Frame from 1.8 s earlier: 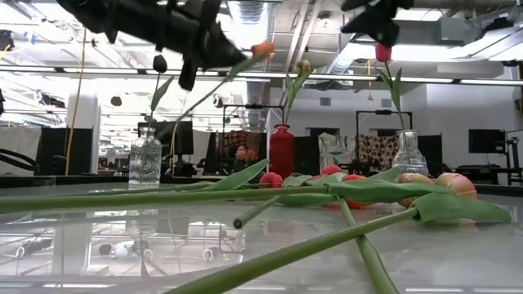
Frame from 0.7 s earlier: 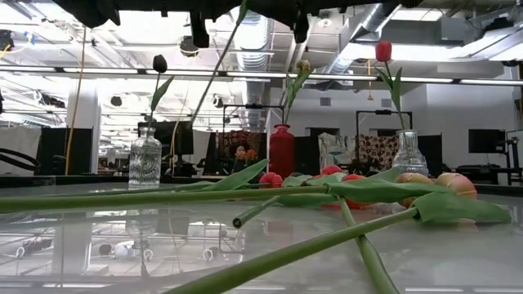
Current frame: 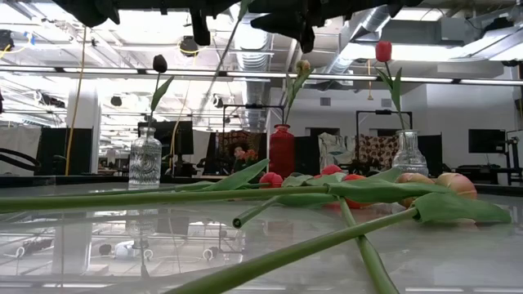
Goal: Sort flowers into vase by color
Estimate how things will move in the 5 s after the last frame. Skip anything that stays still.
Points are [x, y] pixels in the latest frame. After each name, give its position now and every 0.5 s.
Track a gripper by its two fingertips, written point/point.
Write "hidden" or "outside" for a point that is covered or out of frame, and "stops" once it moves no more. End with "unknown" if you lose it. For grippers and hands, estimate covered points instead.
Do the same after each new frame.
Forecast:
orange tulip: [238, 24] [237, 24] [237, 23] [247, 20] [267, 12] hidden hidden hidden hidden hidden hidden
robot's left gripper: outside outside outside outside outside [258, 4]/outside stops
robot's right gripper: [258, 7]/[260, 23] outside/[257, 7] outside/[256, 1] outside outside outside outside outside outside outside outside

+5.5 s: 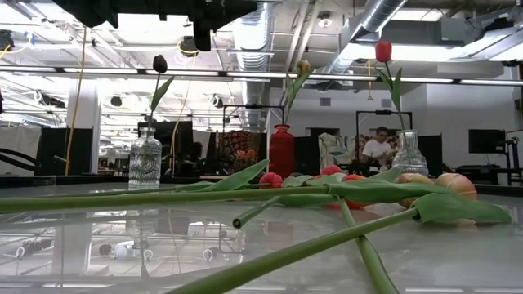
black tulip: [176, 189] [176, 189] [176, 189] [176, 189] [176, 189] [176, 189] [175, 189] [176, 180] [190, 132] [202, 69] [192, 62]
robot's left gripper: [258, 5]/outside [258, 5]/outside [256, 40]/[259, 28] [225, 104]/[229, 96] [225, 133]/[230, 128] [222, 176]/[227, 176] [219, 195]/[224, 196] [225, 193]/[226, 193] [244, 123]/[244, 122] [234, 43]/[234, 43] [213, 21]/[213, 21]
robot's right gripper: outside outside outside/[483, 2] [432, 20]/[431, 27] [415, 41]/[417, 45] [411, 46]/[414, 50] stops

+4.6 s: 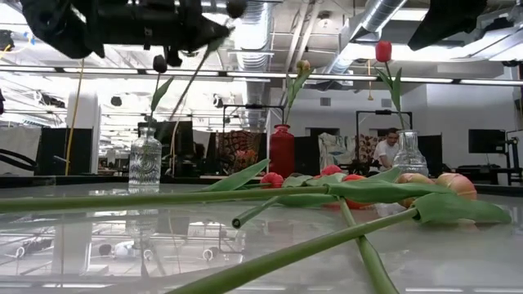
black tulip: [201, 64] [190, 61] [177, 39] [170, 42] [171, 53] [171, 56] [171, 58] [171, 60] [172, 65] [168, 78] [161, 97]
robot's left gripper: [229, 32]/[229, 32] [209, 19]/[209, 19] [189, 6]/[189, 6] [185, 16]/[185, 16] [188, 26]/[188, 26] [189, 29]/[189, 29] [187, 30]/[187, 30] [188, 31]/[188, 31] [190, 37]/[190, 37] [188, 50]/[188, 50] [172, 54]/[177, 53]

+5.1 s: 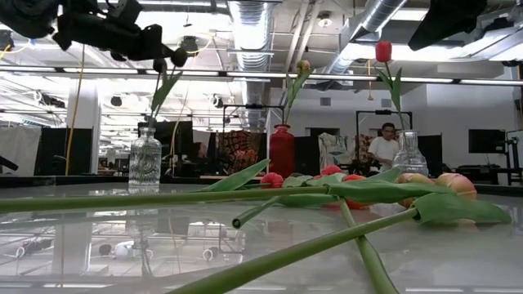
red tulip: [225, 184] [225, 184] [225, 184] [225, 184] [225, 184] [225, 184] [225, 184] [226, 183] [230, 181] [234, 179] [279, 111]
red tulip: [296, 188] [296, 188] [296, 188] [296, 188] [296, 188] [296, 188] [296, 188] [295, 188] [290, 190] stops
robot's left gripper: [169, 56]/[174, 55] [165, 38]/[168, 35] [193, 43]/[190, 37] [204, 77]/[200, 67] [225, 110]/[225, 101] [242, 156]/[246, 148] [230, 177]/[235, 171] [222, 194]/[228, 190] [226, 193]/[231, 190] [241, 183]/[241, 183] [308, 104]/[308, 104]
robot's right gripper: [410, 46]/[413, 49] [410, 46]/[413, 49] [410, 46]/[413, 49] [410, 45]/[413, 49] [410, 45]/[413, 49] [409, 45]/[412, 48] [410, 45]/[412, 48] [410, 45]/[412, 48] [410, 45]/[412, 48] [407, 42]/[410, 46] [403, 37]/[406, 41]

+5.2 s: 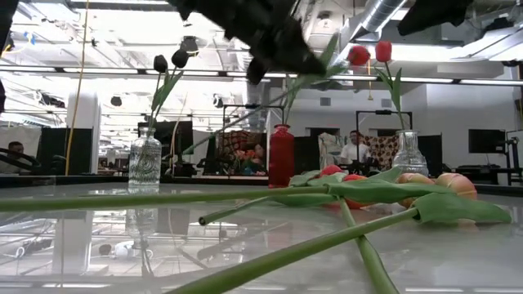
red tulip: [294, 88] [318, 38] [333, 0] [333, 0] [333, 0] hidden hidden [379, 4] [413, 16] [424, 33] [419, 44]
robot's left gripper: [324, 74]/[324, 73] outside outside outside outside outside outside outside [265, 61]/[266, 56] [270, 74]/[272, 69] [271, 73]/[272, 68]
robot's right gripper: [400, 29]/[402, 34] [401, 16]/[403, 23] outside outside outside outside outside outside [406, 16]/[407, 16] [416, 33]/[418, 34] [411, 42]/[413, 43]

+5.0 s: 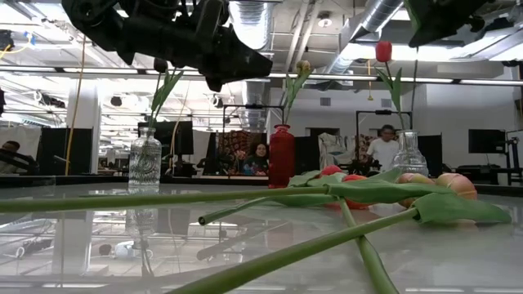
red tulip: [418, 45] [416, 56] [415, 68] [414, 81] [413, 94] stops
robot's left gripper: [271, 73]/[272, 68] [270, 73]/[272, 67] [270, 73]/[272, 68] [270, 73]/[272, 67] [270, 74]/[272, 68] [270, 75]/[272, 69] [270, 72]/[271, 64] [284, 76]/[287, 66] [305, 148]/[310, 144] [293, 166]/[300, 162] [292, 165]/[301, 161]
robot's right gripper: [411, 42]/[413, 42] [408, 51]/[410, 51] [404, 57]/[407, 57] [402, 58]/[407, 58] [414, 74]/[428, 75] [435, 74]/[446, 77] [437, 53]/[446, 65] [440, 41]/[447, 57] [435, 40]/[438, 56] [421, 49]/[423, 62] [413, 63]/[415, 73]

